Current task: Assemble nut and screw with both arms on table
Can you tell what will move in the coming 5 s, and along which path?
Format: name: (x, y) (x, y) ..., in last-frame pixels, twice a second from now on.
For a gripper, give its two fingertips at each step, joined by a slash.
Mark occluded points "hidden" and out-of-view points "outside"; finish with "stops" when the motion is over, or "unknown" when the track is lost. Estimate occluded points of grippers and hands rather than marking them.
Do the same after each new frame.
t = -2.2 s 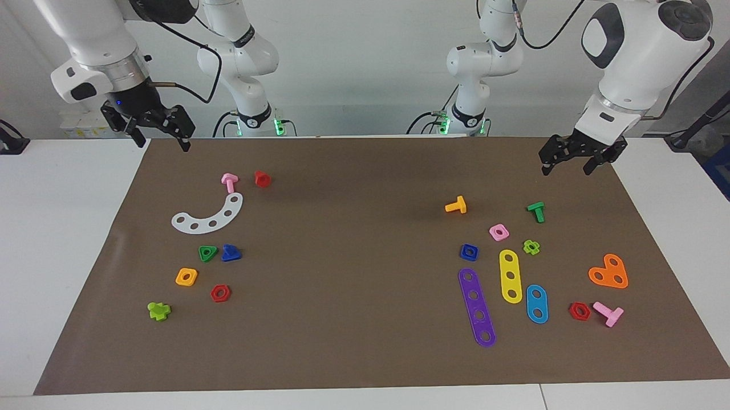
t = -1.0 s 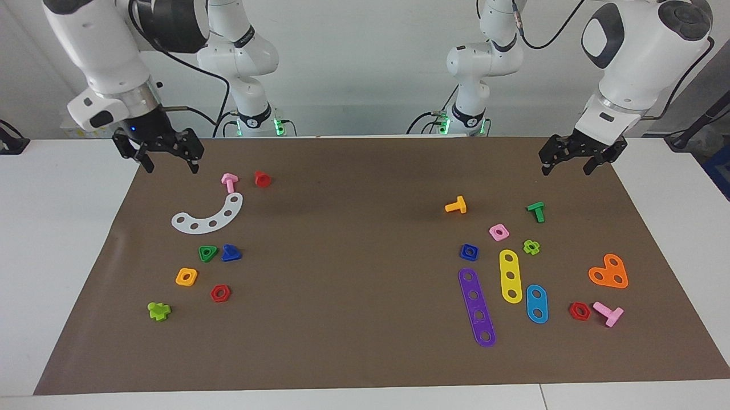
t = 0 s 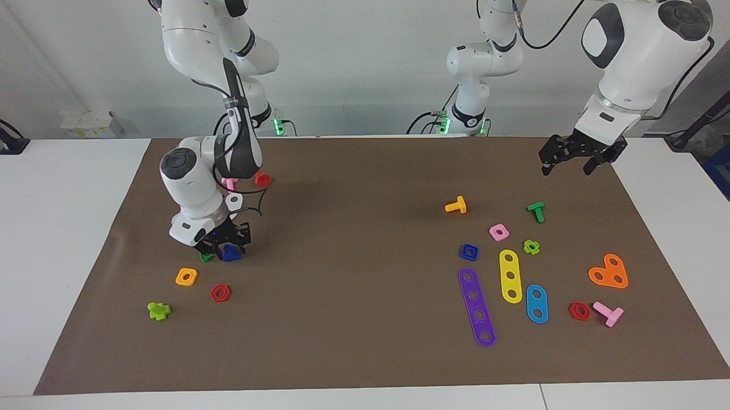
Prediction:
blue triangular screw: (230, 253) (231, 253) (232, 253) (249, 250) (303, 242) (364, 239) (368, 246) stops
robot's left gripper: (548, 172)/(587, 171) (548, 172)/(587, 171) (547, 172)/(585, 171) (540, 177)/(579, 178) (518, 198)/(554, 201) (492, 222)/(526, 230) (470, 241)/(498, 253) (454, 242)/(479, 254) (458, 243)/(482, 256) stops
robot's right gripper: (221, 257)/(243, 251) (226, 256)/(239, 253) (228, 256)/(236, 253) (237, 255)/(244, 254) (336, 234)/(343, 233) (364, 246)/(370, 246) (367, 250)/(375, 250) (322, 237)/(356, 241) (219, 208)/(258, 212) (154, 149)/(196, 153) (148, 147)/(189, 151)

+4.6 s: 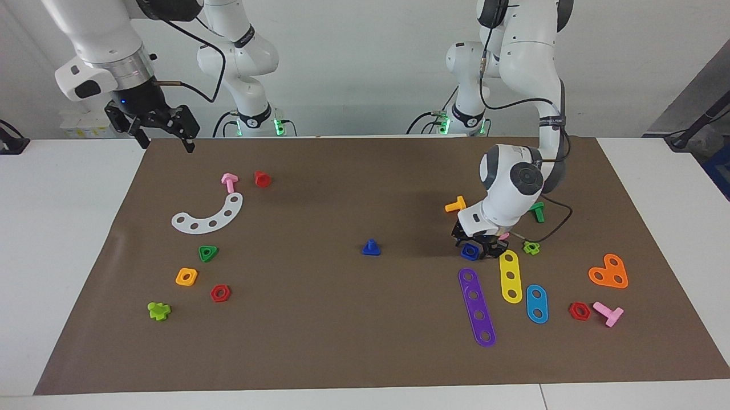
blue square nut: (470, 252) (470, 251) (470, 251) (464, 251) (428, 241) (398, 239) (374, 238) stops
robot's left gripper: (459, 245)/(481, 256) (460, 246)/(479, 256) (463, 248)/(477, 255) (460, 249)/(474, 254) (418, 240)/(434, 242) (380, 238)/(395, 238) (365, 238)/(381, 238) stops

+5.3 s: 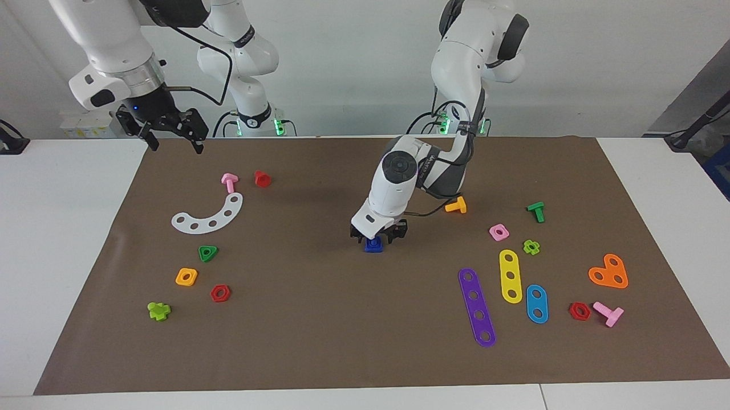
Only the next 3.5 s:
robot's left gripper: (360, 241)/(387, 241) (382, 249)/(411, 247) (479, 260)/(511, 258) (546, 230)/(581, 231) (552, 180)/(591, 181) (551, 164)/(592, 165) stops

